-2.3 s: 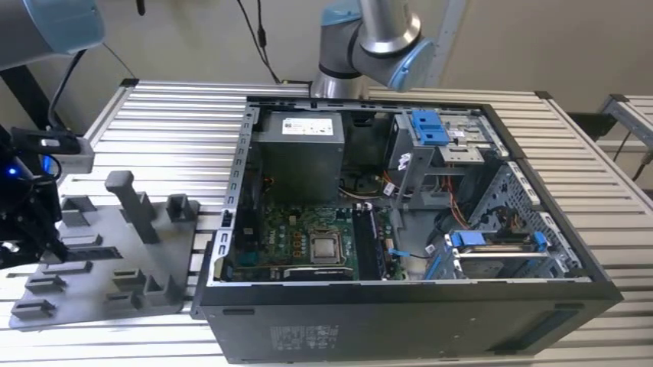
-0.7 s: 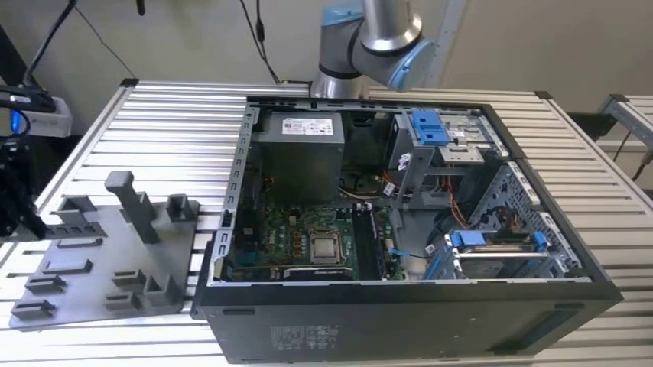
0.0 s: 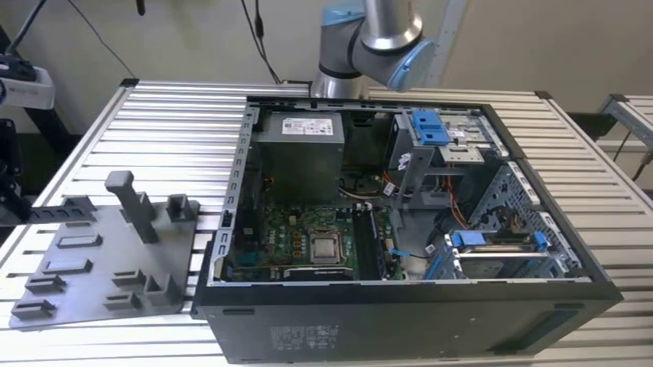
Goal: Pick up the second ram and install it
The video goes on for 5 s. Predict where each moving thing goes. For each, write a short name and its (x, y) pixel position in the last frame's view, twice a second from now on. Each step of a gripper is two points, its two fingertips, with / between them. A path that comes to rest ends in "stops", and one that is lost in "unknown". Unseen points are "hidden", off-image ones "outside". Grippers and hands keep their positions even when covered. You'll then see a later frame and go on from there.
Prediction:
RAM stick: (24, 215) (12, 202) (3, 189) (0, 174) (0, 162) (0, 150) (0, 140) stops
gripper: (25, 222)/(23, 225) (12, 210)/(10, 213) outside outside outside outside outside outside outside outside outside

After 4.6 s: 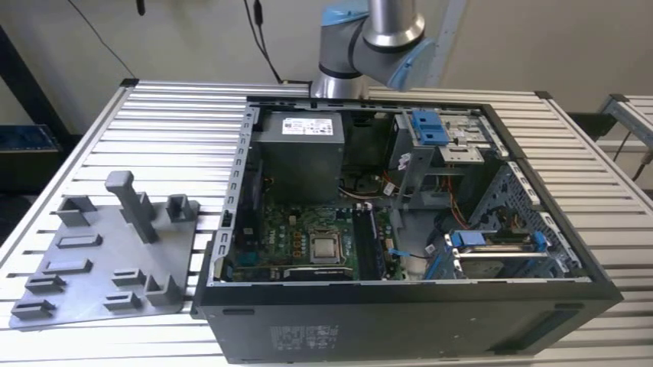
RAM stick: (0, 140) (0, 140) (2, 141) (6, 142) (16, 142) (26, 143) (36, 144) (45, 145) (52, 146) (55, 146) (61, 146)
gripper: outside outside outside (3, 151)/(0, 154) (13, 151)/(10, 154) (22, 152)/(20, 155) (32, 153)/(29, 156) (42, 153)/(40, 157) (49, 154)/(47, 157) (51, 154)/(49, 157) (56, 154)/(54, 157)

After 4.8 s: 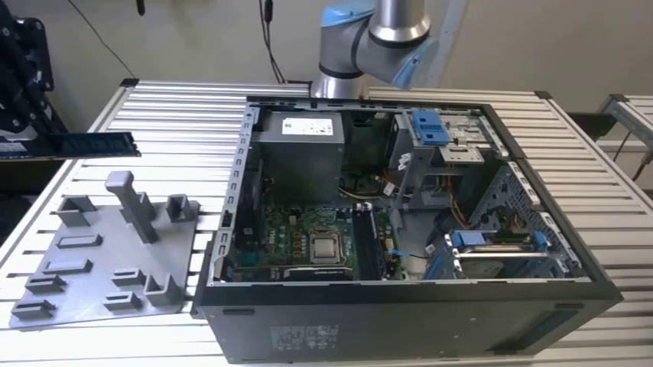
RAM stick: (56, 146) (69, 146) (82, 147) (95, 147) (109, 147) (123, 147) (136, 147) (149, 147) (161, 148) (171, 148) (180, 148)
gripper: (52, 154)/(51, 157) (64, 154)/(62, 157) (79, 154)/(78, 157) (93, 154)/(92, 157) (108, 154)/(107, 157) (122, 154)/(121, 157) (135, 154)/(134, 157) (147, 154)/(146, 157) (158, 154)/(157, 157) (168, 153)/(167, 157) (177, 153)/(176, 157)

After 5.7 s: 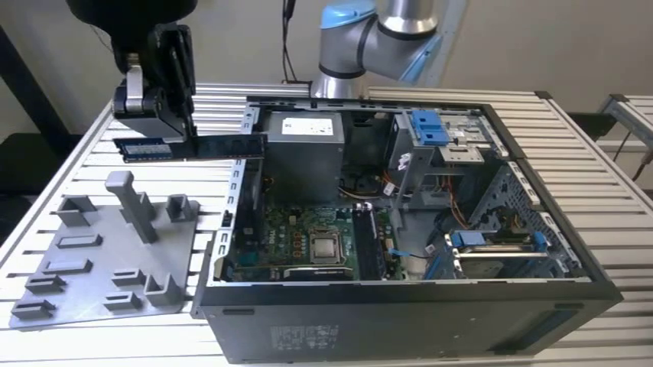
RAM stick: (192, 148) (201, 148) (210, 148) (220, 149) (230, 149) (239, 149) (247, 149) (254, 149) (262, 149) (269, 150) (276, 150)
gripper: (188, 153)/(188, 157) (196, 153)/(196, 157) (205, 153)/(205, 156) (215, 153)/(215, 156) (225, 153)/(225, 157) (233, 153)/(233, 157) (242, 154)/(242, 157) (250, 154)/(250, 157) (257, 154)/(257, 157) (263, 154)/(264, 157) (271, 154)/(271, 157)

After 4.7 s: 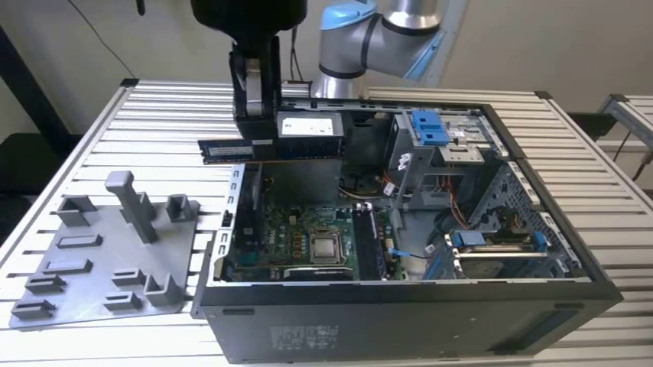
RAM stick: (272, 150) (278, 150) (283, 150) (289, 151) (293, 151) (296, 151) (300, 151) (305, 151) (320, 151) (343, 152) (367, 153)
gripper: (266, 154)/(266, 157) (274, 154)/(274, 157) (279, 154)/(280, 157) (284, 154)/(284, 157) (288, 154)/(288, 157) (291, 154)/(291, 157) (294, 154)/(294, 157) (300, 154)/(300, 157) (316, 154)/(316, 157) (338, 155)/(339, 158) (361, 155)/(362, 158)

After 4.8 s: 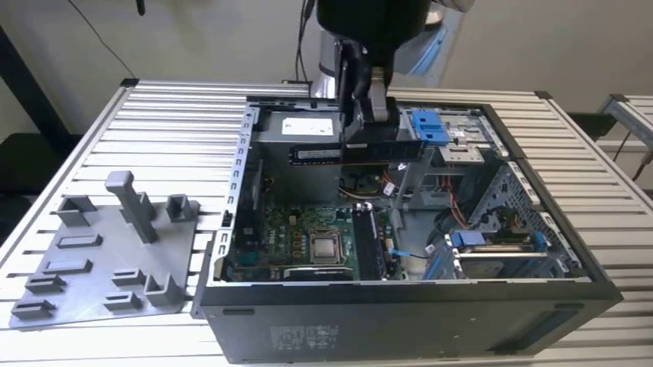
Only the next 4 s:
RAM stick: (357, 153) (382, 154) (402, 154) (423, 155) (433, 155) (442, 156) (451, 156) (448, 153) (442, 152)
gripper: (351, 155)/(352, 158) (374, 155)/(375, 158) (397, 156)/(398, 159) (417, 156)/(418, 159) (434, 156)/(436, 159) (442, 156)/(444, 159) (442, 156)/(444, 159) (439, 153)/(440, 156) (433, 153)/(434, 156)

